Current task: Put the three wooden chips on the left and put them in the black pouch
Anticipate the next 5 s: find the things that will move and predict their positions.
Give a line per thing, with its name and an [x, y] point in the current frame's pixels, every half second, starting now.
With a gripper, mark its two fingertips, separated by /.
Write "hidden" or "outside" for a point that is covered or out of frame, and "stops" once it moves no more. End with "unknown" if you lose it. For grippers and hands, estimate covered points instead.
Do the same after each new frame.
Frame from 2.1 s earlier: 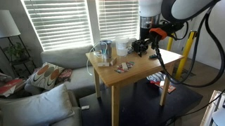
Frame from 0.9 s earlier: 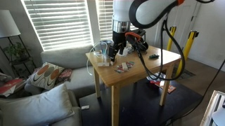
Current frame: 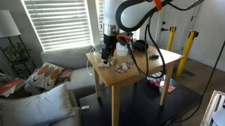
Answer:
pale wooden block: [104, 64] [104, 64] [103, 63] [102, 62] [102, 60] [116, 48] [130, 36] [144, 25] [144, 35] [142, 40] hidden
gripper: [112, 56]/[106, 63] [105, 59]/[101, 66] [104, 60]/[101, 66] [102, 63]/[101, 66] [101, 60]/[99, 62] [109, 36]/[106, 37] [127, 20]/[125, 22] [143, 24]/[140, 25] [144, 34]/[141, 35] [143, 38]/[140, 39] [141, 37]/[136, 39]

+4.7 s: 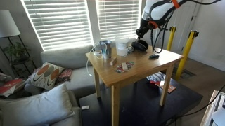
gripper: [141, 37]/[139, 39] [139, 38]/[133, 40] [139, 39]/[132, 41] [136, 39]/[127, 40] [136, 45]/[126, 45] [130, 55]/[118, 56] [125, 58]/[112, 57] [119, 61]/[112, 61] [116, 59]/[115, 59] [116, 57]/[115, 57] [120, 57]/[112, 57]

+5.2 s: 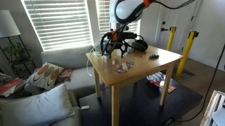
tan wooden block: [114, 61] [114, 61] [115, 60] [116, 57] [126, 44] [136, 31] [140, 32] [141, 36] [142, 37] hidden hidden
gripper: [121, 58]/[111, 58] [122, 60]/[111, 61] [118, 61]/[113, 61] [117, 57]/[115, 58] [128, 40]/[126, 41] [137, 27]/[135, 28] [140, 29]/[139, 30] [142, 34]/[140, 35] [143, 35]/[141, 36] [144, 33]/[137, 37] [148, 31]/[138, 36]

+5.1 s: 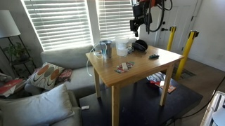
pale wooden block: [124, 66] [124, 66] [124, 66] [124, 66] [124, 66] [124, 66] [124, 66] [125, 64] [126, 59] [130, 51] [136, 42]
gripper: [148, 32]/[137, 37] [139, 47]/[127, 50] [139, 48]/[127, 51] [136, 59]/[123, 62] [135, 62]/[121, 65] [133, 64]/[120, 67] [131, 66]/[121, 68] [128, 67]/[122, 68] [127, 62]/[123, 63] [135, 44]/[131, 45] [140, 39]/[136, 39]

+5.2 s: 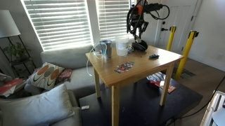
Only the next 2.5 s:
gripper: [140, 39]/[136, 40] [143, 37]/[139, 37] [143, 39]/[139, 39] [141, 40]/[138, 41] [141, 39]/[138, 40] [143, 35]/[135, 38]

